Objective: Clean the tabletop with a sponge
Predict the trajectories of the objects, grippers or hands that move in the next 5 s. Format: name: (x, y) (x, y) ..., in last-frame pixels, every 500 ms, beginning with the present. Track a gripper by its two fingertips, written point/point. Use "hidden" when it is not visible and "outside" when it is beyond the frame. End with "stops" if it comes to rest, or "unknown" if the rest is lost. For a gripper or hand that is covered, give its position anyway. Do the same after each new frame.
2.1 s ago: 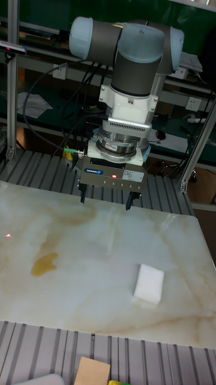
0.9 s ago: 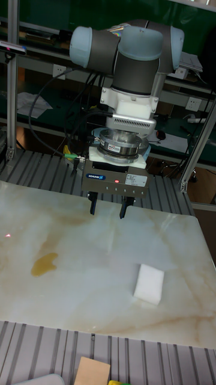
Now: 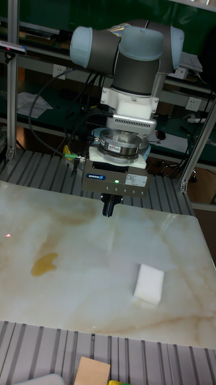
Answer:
black two-finger gripper: (105, 216)/(109, 217) (104, 214)/(108, 215) (104, 212)/(108, 213) (104, 212)/(108, 213) (110, 215)/(114, 215) (112, 218)/(116, 218) (112, 221)/(116, 221) (105, 221)/(109, 221) (102, 220)/(106, 220) (112, 231)/(116, 232) (134, 253)/(137, 254)

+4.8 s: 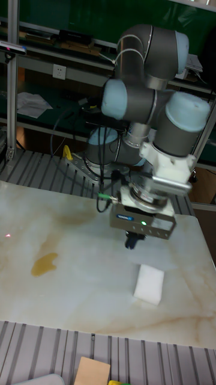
black two-finger gripper: (128, 248)/(131, 249) (142, 263)/(145, 264) (155, 280)/(158, 281) (155, 284)/(159, 285) (149, 284)/(153, 285) (146, 285)/(150, 286) (145, 285)/(149, 286) (144, 285)/(148, 286) (148, 286)/(151, 287) (154, 287)/(158, 288) (163, 288)/(166, 289)

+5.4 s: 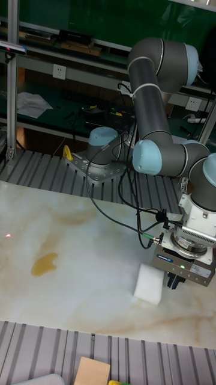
black two-finger gripper: (169, 288)/(173, 289) (165, 288)/(169, 289) (165, 287)/(168, 288) (153, 284)/(173, 290) (144, 282)/(172, 291) (137, 281)/(169, 291) (134, 281)/(167, 291) (133, 282)/(166, 292) (135, 280)/(164, 289) (137, 278)/(163, 286) (135, 277)/(163, 285)

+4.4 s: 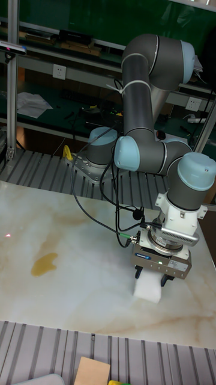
white sponge: (149, 283) (149, 283) (149, 283) (150, 283) (150, 284) (150, 285) (151, 286) (151, 287) (152, 287) (152, 287) (154, 288)
black two-finger gripper: (137, 278)/(162, 286) (135, 278)/(163, 285) (134, 277)/(164, 285) (132, 277)/(165, 285) (133, 282)/(166, 290) (134, 287)/(167, 295) (135, 290)/(168, 299) (137, 290)/(167, 298) (138, 289)/(166, 297) (140, 288)/(165, 296) (141, 289)/(166, 296)

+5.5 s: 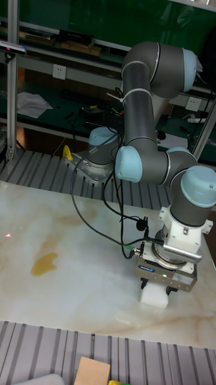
white sponge: (155, 289) (163, 290) (172, 292) (175, 293) (178, 293) (181, 294) (187, 293) (186, 293) (168, 294) (150, 295) (143, 294)
black two-finger gripper: (143, 289)/(167, 296) (152, 292)/(176, 296) (161, 295)/(186, 295) (164, 296)/(190, 295) (167, 297)/(192, 296) (172, 298)/(195, 294) (180, 299)/(198, 291) (180, 300)/(196, 289) (159, 300)/(179, 292) (139, 300)/(162, 296) (131, 298)/(156, 295)

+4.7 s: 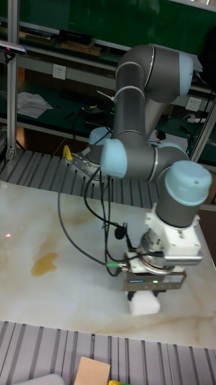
white sponge: (142, 296) (143, 292) (144, 287) (145, 283) (152, 284) (148, 284) (127, 280) (97, 272) (81, 269) (75, 267) (75, 266)
black two-finger gripper: (130, 300)/(155, 297) (131, 296)/(156, 294) (132, 291)/(157, 290) (133, 286)/(158, 286) (141, 288)/(166, 283) (138, 288)/(163, 283) (116, 283)/(141, 280) (84, 275)/(110, 273) (67, 271)/(93, 270) (61, 269)/(87, 269) (61, 268)/(87, 268)

